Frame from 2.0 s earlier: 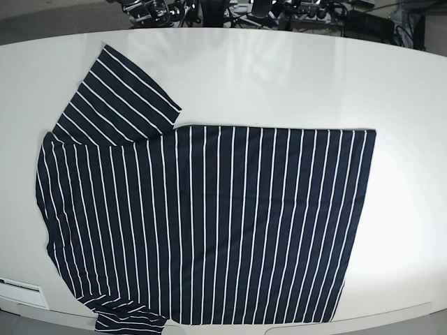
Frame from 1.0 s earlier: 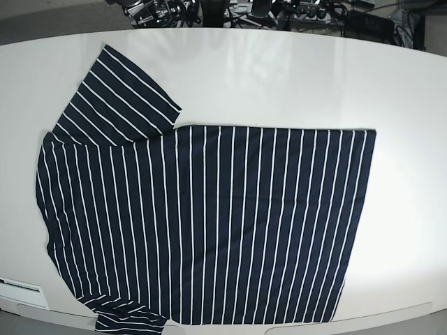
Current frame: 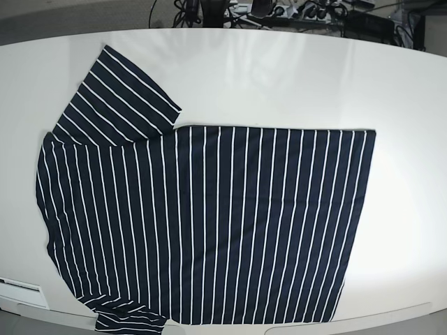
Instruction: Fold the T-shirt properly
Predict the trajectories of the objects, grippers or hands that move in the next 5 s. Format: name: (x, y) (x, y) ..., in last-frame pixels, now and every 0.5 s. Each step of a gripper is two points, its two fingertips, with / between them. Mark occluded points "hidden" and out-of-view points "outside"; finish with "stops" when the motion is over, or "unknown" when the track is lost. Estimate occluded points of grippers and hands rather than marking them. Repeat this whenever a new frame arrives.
navy striped T-shirt: (191, 208) (191, 208) (191, 208) (191, 208) (191, 208) (191, 208) (191, 208) (191, 209) (192, 199) (194, 187) (194, 175)
robot's left gripper: outside outside (345, 20)/(344, 19) (361, 101)/(361, 100) (355, 90)/(354, 87) (351, 121)/(350, 98) (346, 131)/(347, 108) (348, 122)/(348, 121) (348, 122)/(348, 121) (350, 111)/(350, 109) (350, 79)/(350, 77)
robot's right gripper: outside outside outside (132, 55)/(131, 56) (143, 68)/(142, 69) (143, 69)/(142, 70) (141, 70)/(140, 71) (144, 55)/(127, 70) (119, 74)/(118, 75) (89, 78)/(88, 79) (84, 30)/(83, 31)

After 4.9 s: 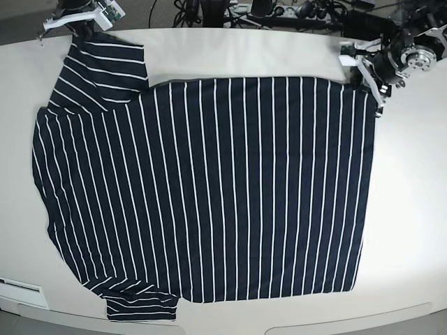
navy striped T-shirt: (195, 178) (192, 163) (189, 153) (188, 167) (188, 181) (187, 191) (188, 195) (188, 195) (188, 195) (186, 181) (181, 150)
robot's left gripper: (352, 83)/(352, 81) (344, 75)/(344, 74) (349, 42)/(349, 40) (345, 89)/(345, 88) (349, 130)/(349, 129) (356, 145)/(355, 143) (348, 167)/(348, 166) (363, 193)/(362, 193) (325, 153)/(325, 153) (321, 120)/(321, 120) (325, 100)/(324, 100)
robot's right gripper: (87, 40)/(85, 41) (76, 6)/(75, 7) outside (67, 80)/(66, 81) (80, 152)/(79, 153) (84, 178)/(82, 179) (76, 208)/(75, 209) (70, 210)/(69, 211) (81, 153)/(80, 153) (74, 127)/(73, 127) (71, 78)/(70, 78)

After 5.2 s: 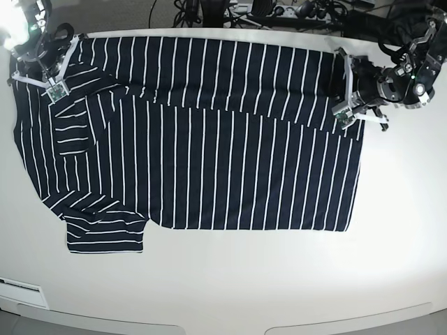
robot's left gripper: (323, 85)/(323, 84) (321, 67)/(321, 66) (324, 71)/(319, 63) (351, 132)/(343, 124) (408, 208)/(400, 210) (373, 208)/(360, 214) (331, 207)/(329, 208) (347, 204)/(346, 204) stops
robot's right gripper: (67, 66)/(67, 66) (67, 65)/(66, 66) (52, 74)/(46, 78) (55, 121)/(44, 127) (56, 122)/(44, 128) (57, 122)/(45, 128) (57, 123)/(45, 129) (52, 208)/(39, 211) (67, 225)/(52, 222) (62, 206)/(49, 201) (44, 223)/(29, 218)

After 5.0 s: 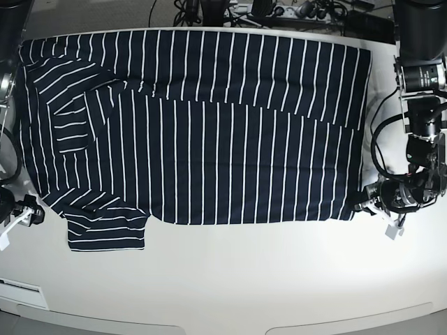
navy striped T-shirt: (181, 131) (181, 131) (181, 131) (183, 132) (183, 135) (183, 128) (184, 120) (184, 116) (181, 107) (181, 100) (180, 96)
robot's left gripper: (347, 204)/(346, 204) (347, 204)/(347, 204) (347, 204)/(347, 204) (346, 205)/(345, 205) (332, 226)/(332, 226) (366, 223)/(365, 223) (369, 185)/(368, 185) (370, 205)/(370, 204) (359, 171)/(359, 171) (376, 160)/(375, 160) (365, 126)/(365, 125)
robot's right gripper: (44, 223)/(29, 218) (45, 196)/(30, 190) (59, 195)/(45, 191) (62, 202)/(60, 202) (44, 220)/(42, 220) (44, 196)/(42, 197) (36, 182)/(34, 183) (26, 176)/(25, 177) (14, 164)/(13, 165) (12, 155)/(10, 156) (15, 139)/(13, 140)

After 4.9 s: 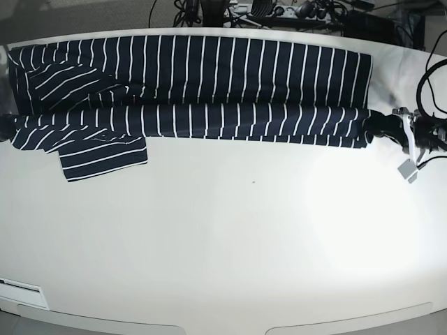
navy striped T-shirt: (180, 96) (180, 95) (180, 95) (180, 95) (180, 95) (180, 95) (181, 94) (186, 91) stops
robot's left gripper: (366, 130)/(365, 130) (365, 125)/(365, 124) (371, 129)/(360, 120) (358, 128)/(347, 120) stops
robot's right gripper: (15, 139)/(13, 140) (16, 134)/(15, 135) (20, 169)/(8, 175) (70, 164)/(53, 168) (67, 167)/(48, 169) (82, 166)/(67, 167) (91, 166)/(90, 166) (100, 129)/(99, 131) (92, 80)/(90, 82) (70, 72)/(69, 74) (75, 49)/(72, 57)

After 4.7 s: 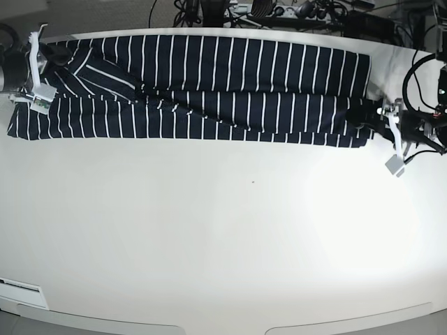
navy striped T-shirt: (188, 90) (188, 90) (188, 89) (185, 99) (145, 122) (140, 127) stops
robot's left gripper: (355, 128)/(345, 120) (355, 129)/(345, 120) (355, 129)/(345, 120) (359, 150)/(348, 140) (360, 156)/(349, 147) (373, 177)/(362, 170) (319, 151)/(310, 149) (280, 148)/(271, 148) (256, 145)/(248, 144) (292, 169)/(281, 169) (306, 174)/(293, 177)
robot's right gripper: (73, 55)/(72, 57) (79, 51)/(70, 71) (109, 98)/(109, 99) (99, 93)/(98, 93) (51, 135)/(50, 134) (62, 157)/(46, 155) (59, 158)/(42, 157) (59, 158)/(42, 157) (59, 160)/(43, 159) (51, 163)/(35, 162) (52, 163)/(35, 162)

